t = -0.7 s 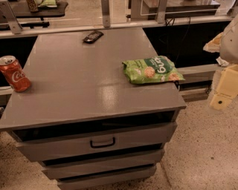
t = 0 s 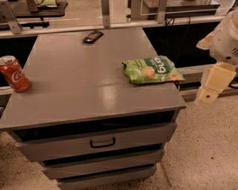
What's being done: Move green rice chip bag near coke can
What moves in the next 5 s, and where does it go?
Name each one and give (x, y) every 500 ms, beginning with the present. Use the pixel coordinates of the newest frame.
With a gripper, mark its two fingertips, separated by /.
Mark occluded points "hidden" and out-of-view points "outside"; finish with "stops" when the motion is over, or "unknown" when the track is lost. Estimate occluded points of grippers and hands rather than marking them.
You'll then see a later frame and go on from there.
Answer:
green rice chip bag: (152, 70) (152, 70) (152, 70) (152, 70) (152, 70) (151, 69) (151, 68) (151, 68) (151, 68) (150, 66) (147, 60)
robot gripper with yellow fingers: (202, 104)/(197, 46) (185, 94)/(183, 42) (168, 84)/(169, 38) (155, 77)/(159, 38) (150, 77)/(152, 48) (146, 77)/(147, 56) (145, 76)/(146, 57) (145, 75)/(145, 58) (145, 75)/(145, 58) (144, 71)/(145, 56) (142, 62)/(143, 51)

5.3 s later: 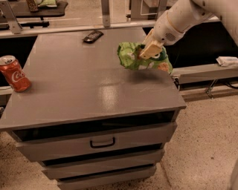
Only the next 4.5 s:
green rice chip bag: (144, 57) (121, 55) (98, 54) (79, 55) (67, 62) (62, 67) (61, 69) (61, 69) (61, 69) (62, 67)
robot gripper with yellow fingers: (141, 57)/(141, 47) (118, 55)/(119, 45) (96, 54)/(97, 44) (77, 54)/(78, 44) (65, 60)/(65, 50) (59, 65)/(59, 56) (56, 68)/(57, 58) (56, 68)/(57, 58) (57, 72)/(58, 56) (64, 75)/(64, 44)

